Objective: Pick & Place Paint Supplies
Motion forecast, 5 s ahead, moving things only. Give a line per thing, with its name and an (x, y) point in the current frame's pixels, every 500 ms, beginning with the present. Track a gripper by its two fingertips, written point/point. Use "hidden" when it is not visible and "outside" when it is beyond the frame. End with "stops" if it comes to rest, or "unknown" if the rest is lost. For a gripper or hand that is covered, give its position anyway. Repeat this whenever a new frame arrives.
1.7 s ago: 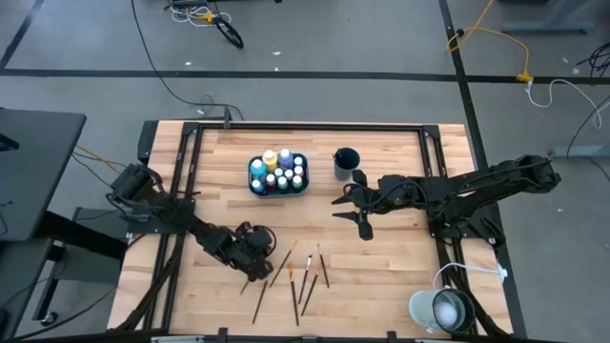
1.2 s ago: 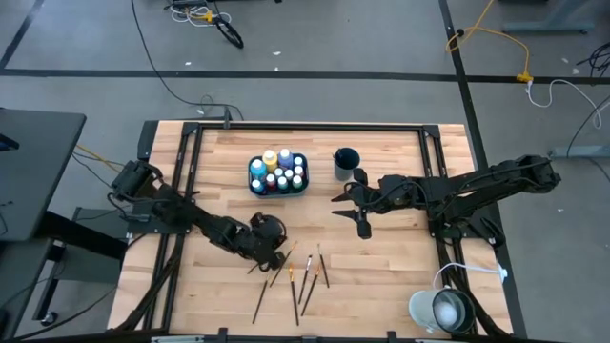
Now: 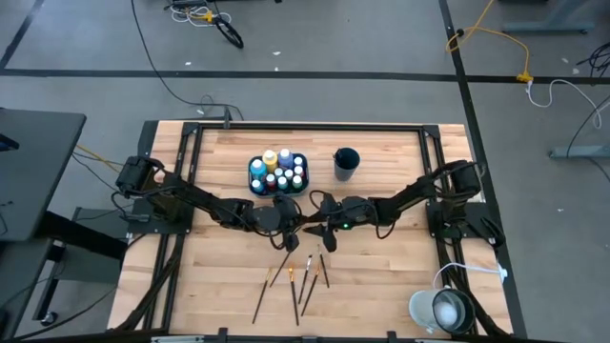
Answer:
thin black paintbrush: (287, 235) (290, 234) (293, 232) (320, 202) (349, 170) (356, 157) (347, 158) (338, 155) (336, 155) stops
robot's left gripper: (309, 220)/(309, 220) (313, 217)/(313, 217) (313, 217)/(313, 218) (312, 211)/(313, 215) (305, 201)/(306, 206) (304, 197)/(306, 202) (304, 197)/(306, 202) (304, 197)/(306, 202) (304, 197)/(306, 202) (298, 193)/(299, 198) (290, 202)/(291, 208)
robot's right gripper: (303, 231)/(304, 222) (301, 229)/(301, 222) (301, 227)/(301, 227) (312, 215)/(312, 215) (352, 166)/(352, 166) (360, 156)/(361, 156) (350, 161)/(351, 161) (345, 160)/(347, 156) (342, 155)/(346, 148) (339, 164)/(343, 155) (334, 197)/(335, 187)

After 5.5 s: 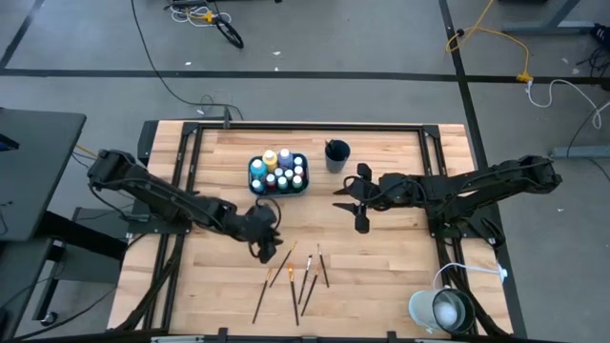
thin black paintbrush: (261, 297) (261, 297) (261, 297) (261, 297) (261, 295) (259, 282) (273, 261) (282, 241) (287, 236) (290, 233) (293, 230)
robot's left gripper: (280, 234)/(283, 241) (270, 258)/(273, 264) (270, 265)/(274, 272) (269, 264)/(273, 271) (268, 264)/(268, 264) (272, 255)/(272, 255) (292, 237)/(292, 237) (298, 221)/(298, 221) (302, 215)/(302, 215) stops
robot's right gripper: (333, 204)/(333, 193) (333, 204)/(334, 194) (333, 204)/(334, 194) (334, 207)/(334, 197) (334, 208)/(334, 197) (334, 208)/(334, 197) (325, 216)/(326, 207) (311, 229)/(311, 217) (299, 231)/(299, 219) (290, 229)/(290, 219) (291, 224)/(291, 222)

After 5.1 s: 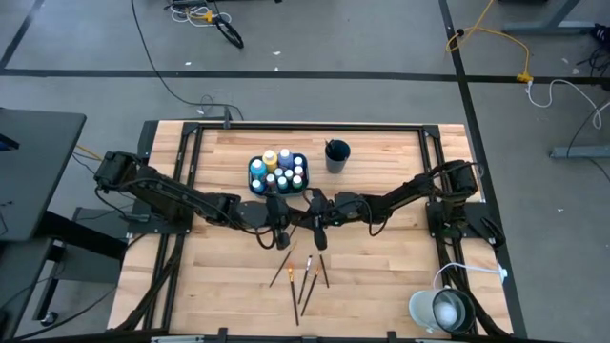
thin black paintbrush: (294, 230) (320, 185) (338, 150) stops
robot's left gripper: (304, 213)/(304, 214) (298, 202)/(299, 207) (294, 193)/(295, 197) (294, 193)/(295, 197) (294, 193)/(295, 197) (294, 193)/(295, 197) (293, 194)/(295, 198) (294, 211)/(295, 217) (294, 236)/(296, 245) (296, 244)/(298, 253) (293, 241)/(296, 249)
robot's right gripper: (291, 222)/(291, 221) (313, 188)/(313, 187) (341, 141)/(341, 141) (334, 146)/(335, 145) (334, 146)/(336, 144) (332, 147)/(336, 142) (328, 156)/(332, 146) (322, 200)/(323, 185) (323, 208)/(324, 194) stops

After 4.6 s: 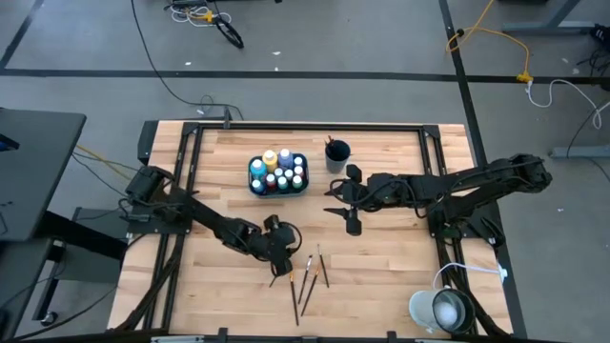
gold-tipped paintbrush: (283, 264) (280, 260) (276, 255) (277, 247) (293, 226) (301, 217) (302, 216) (302, 215) (306, 205) (317, 181) (327, 156)
robot's left gripper: (295, 241)/(297, 249) (293, 240)/(295, 248) (293, 241)/(294, 242) (298, 235)/(298, 235) (307, 216)/(307, 216) (312, 210)/(312, 210) (311, 208)/(311, 208) (311, 206)/(311, 206) (309, 206)/(310, 208) (305, 197)/(308, 203) (306, 189)/(308, 194)
robot's right gripper: (324, 209)/(324, 195) (325, 210)/(325, 196) (325, 210)/(326, 196) (325, 210)/(326, 196) (326, 211)/(326, 197) (302, 225)/(300, 212) (295, 222)/(293, 208) (295, 216)/(295, 215) (297, 215)/(297, 214) (330, 172)/(331, 171) (338, 146)/(338, 146)

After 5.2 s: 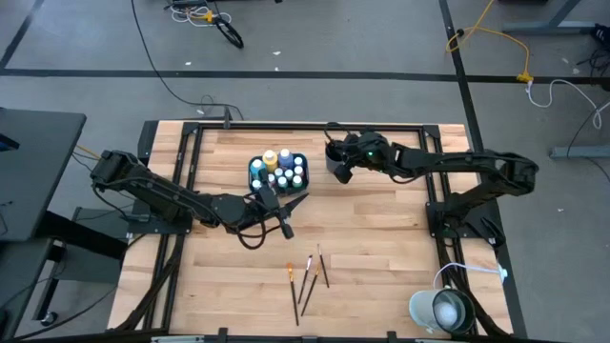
large orange-bristled paintbrush: (294, 294) (294, 294) (294, 294) (294, 294) (294, 294) (294, 294) (294, 294) (294, 294) (294, 294) (304, 285) (314, 278)
tan-bristled paintbrush: (311, 290) (311, 290) (311, 290) (311, 290) (311, 290) (311, 290) (311, 290) (311, 290) (311, 290) (313, 289) (327, 289)
robot's left gripper: (306, 187)/(308, 193) (306, 187)/(308, 193) (306, 187)/(308, 192) (303, 185)/(305, 190) (301, 189)/(303, 194) (302, 229)/(302, 235) (296, 256)/(293, 263) (297, 265)/(289, 276) (294, 266)/(287, 276) (291, 266)/(287, 271) (289, 268)/(288, 268)
robot's right gripper: (335, 149)/(335, 148) (337, 145)/(337, 144) (335, 146)/(337, 143) (334, 147)/(337, 142) (329, 156)/(333, 148) (323, 179)/(325, 170) stops

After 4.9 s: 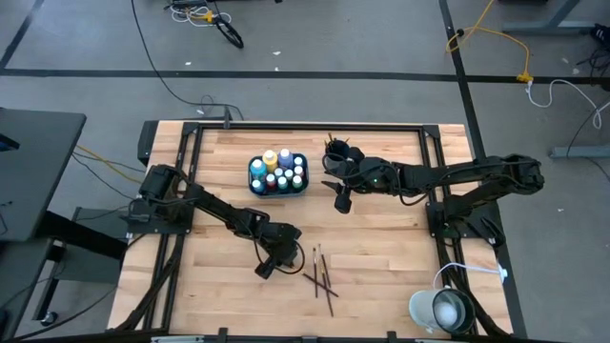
large orange-bristled paintbrush: (314, 280) (317, 270) (330, 239) (335, 223) (339, 214) (339, 214) (340, 206) (343, 172) (334, 143) stops
short fine paintbrush: (325, 266) (332, 264) (339, 262) (347, 261) (355, 260) (362, 259) (369, 258) (376, 256) (383, 256) (390, 255) (396, 254)
robot's left gripper: (289, 268)/(288, 268) (295, 256)/(295, 257) (308, 223)/(308, 223) (315, 202)/(315, 202) (317, 198)/(317, 198) (318, 202)/(318, 202) (319, 203)/(318, 207) (304, 204)/(303, 212) (301, 198)/(299, 205) stops
robot's right gripper: (322, 182)/(325, 173) (321, 189)/(323, 180) (324, 210)/(325, 204) (327, 218)/(327, 212) (328, 217)/(328, 214) (329, 217)/(329, 216) (328, 213)/(328, 212) (330, 169)/(331, 167) (329, 133)/(331, 131) (326, 136)/(327, 135) (327, 140)/(330, 138)

